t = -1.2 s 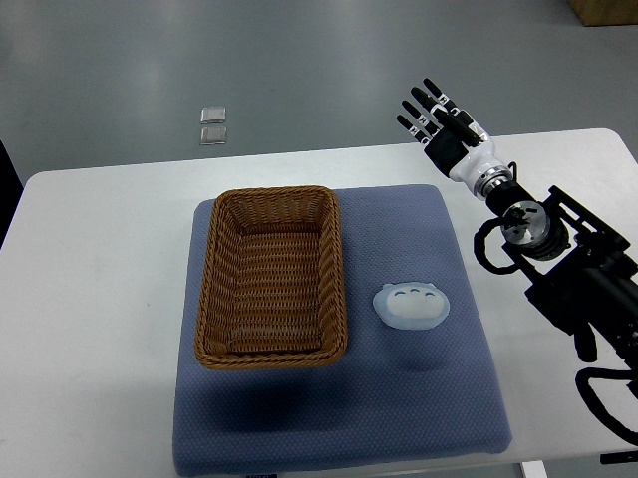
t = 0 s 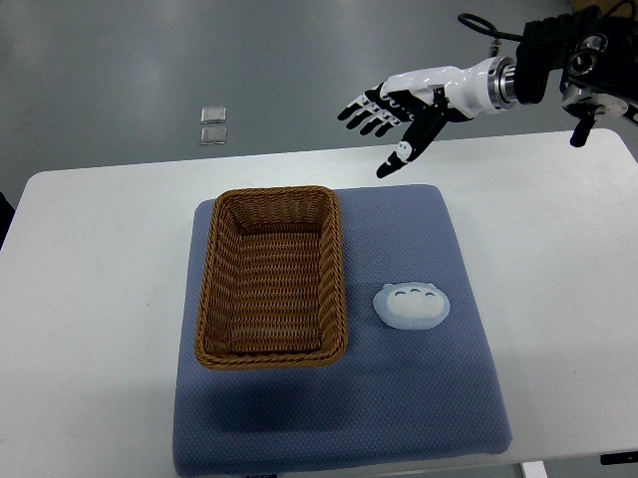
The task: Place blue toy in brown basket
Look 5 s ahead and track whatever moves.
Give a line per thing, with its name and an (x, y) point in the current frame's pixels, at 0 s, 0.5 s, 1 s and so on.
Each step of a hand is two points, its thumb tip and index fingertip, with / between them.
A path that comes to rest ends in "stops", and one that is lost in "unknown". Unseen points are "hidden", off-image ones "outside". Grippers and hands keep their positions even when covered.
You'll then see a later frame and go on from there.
light blue plush toy: (412, 306) (412, 306) (411, 305) (410, 304) (410, 304) (413, 284) (401, 244) (307, 233) (293, 242) (298, 250) (297, 249)
black and white robot hand: (380, 175)/(340, 117) (415, 252)/(361, 208) (428, 293)/(371, 254) (427, 311)/(376, 271) (427, 327)/(380, 286) (422, 300)/(386, 266) (398, 246)/(376, 222) (305, 237)/(283, 213) (292, 252)/(270, 224) (296, 264)/(273, 232) (281, 251)/(252, 218)

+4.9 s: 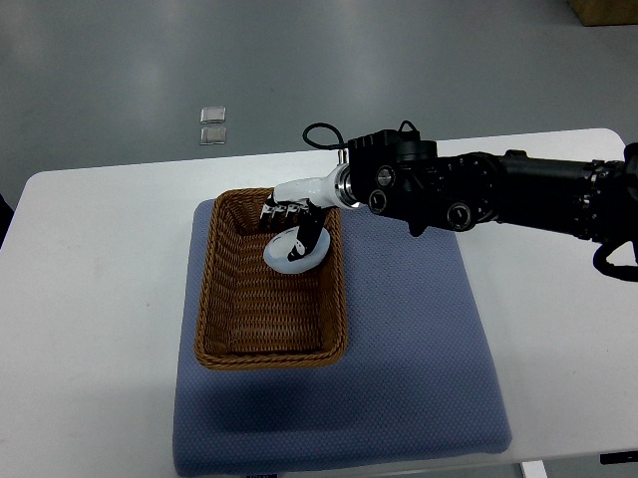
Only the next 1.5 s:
black and white robot hand: (290, 258)/(261, 227) (248, 223)/(217, 183) (346, 85)/(312, 68) (433, 82)/(416, 49)

